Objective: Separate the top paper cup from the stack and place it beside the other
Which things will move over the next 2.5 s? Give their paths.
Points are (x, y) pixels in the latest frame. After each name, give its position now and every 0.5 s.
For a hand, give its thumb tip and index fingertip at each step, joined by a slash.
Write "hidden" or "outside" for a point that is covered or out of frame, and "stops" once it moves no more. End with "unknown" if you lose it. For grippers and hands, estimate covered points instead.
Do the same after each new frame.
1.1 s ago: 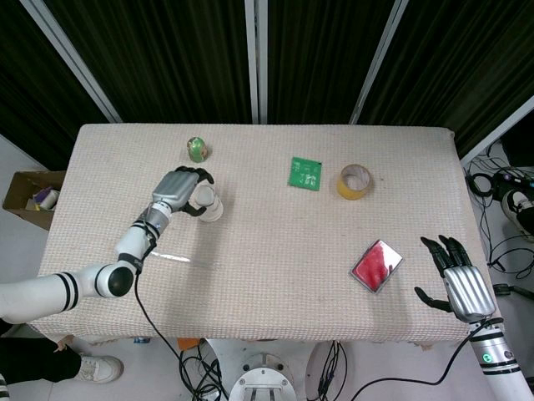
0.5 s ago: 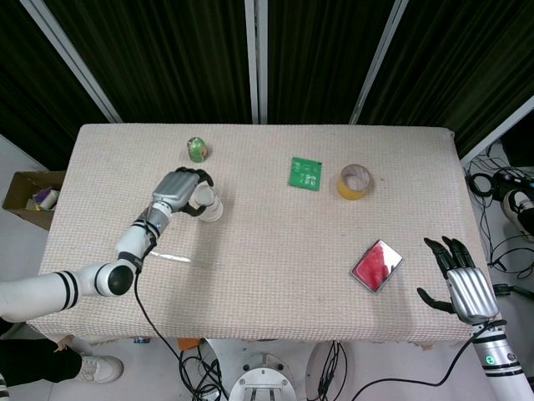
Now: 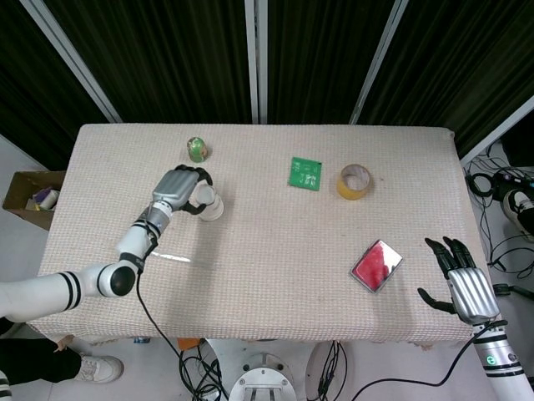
white paper cup: (207, 200) (205, 196) (219, 214) (232, 223) (239, 218) (237, 210)
left robot hand: (205, 206)/(211, 184) (201, 205)/(209, 181) (212, 225)/(224, 200) (228, 230)/(239, 209) (236, 224)/(246, 203) (233, 215)/(240, 194)

